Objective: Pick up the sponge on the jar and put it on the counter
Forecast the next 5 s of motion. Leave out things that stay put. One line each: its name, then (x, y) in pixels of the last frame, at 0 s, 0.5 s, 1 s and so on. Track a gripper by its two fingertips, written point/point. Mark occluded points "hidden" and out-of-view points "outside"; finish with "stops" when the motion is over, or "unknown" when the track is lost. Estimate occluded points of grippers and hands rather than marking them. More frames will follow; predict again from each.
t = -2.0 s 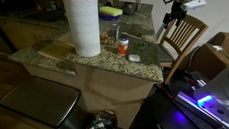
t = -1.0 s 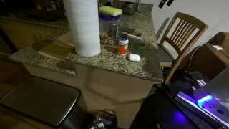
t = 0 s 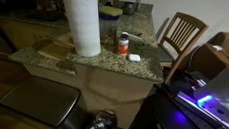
gripper: outside outside outside outside outside outside outside outside (119, 3)/(107, 0) (113, 7)/(101, 9) (120, 0)/(111, 2)

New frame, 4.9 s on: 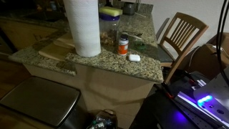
gripper: (119, 1)/(109, 3) outside/(112, 0) (119, 5)/(108, 5) (116, 11)/(106, 12) (116, 10)/(112, 11) (116, 10)/(113, 11) (119, 6)/(110, 8) (121, 5)/(108, 7) (124, 6)/(111, 8) (117, 7)/(105, 8) (113, 11)/(101, 12)

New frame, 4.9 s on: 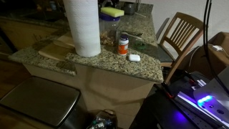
yellow sponge: (112, 12) (112, 12) (112, 12) (113, 12) (114, 11) (114, 9) (119, 5) (127, 3) (131, 10) (132, 17) (134, 22)
gripper: (113, 12)/(102, 12) (113, 10)/(101, 11) (114, 6)/(103, 6) (119, 11)/(109, 12) (116, 13)/(109, 14) (113, 14)/(110, 14) (116, 10)/(115, 9) outside (130, 19)/(128, 18) (130, 20)/(128, 20) (133, 27)/(132, 26)

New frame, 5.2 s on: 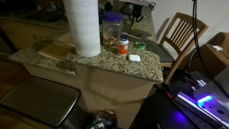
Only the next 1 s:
yellow sponge: (134, 24) (138, 27) (138, 28)
gripper: (135, 27)/(132, 26) (144, 19)/(135, 19) (147, 1)/outside

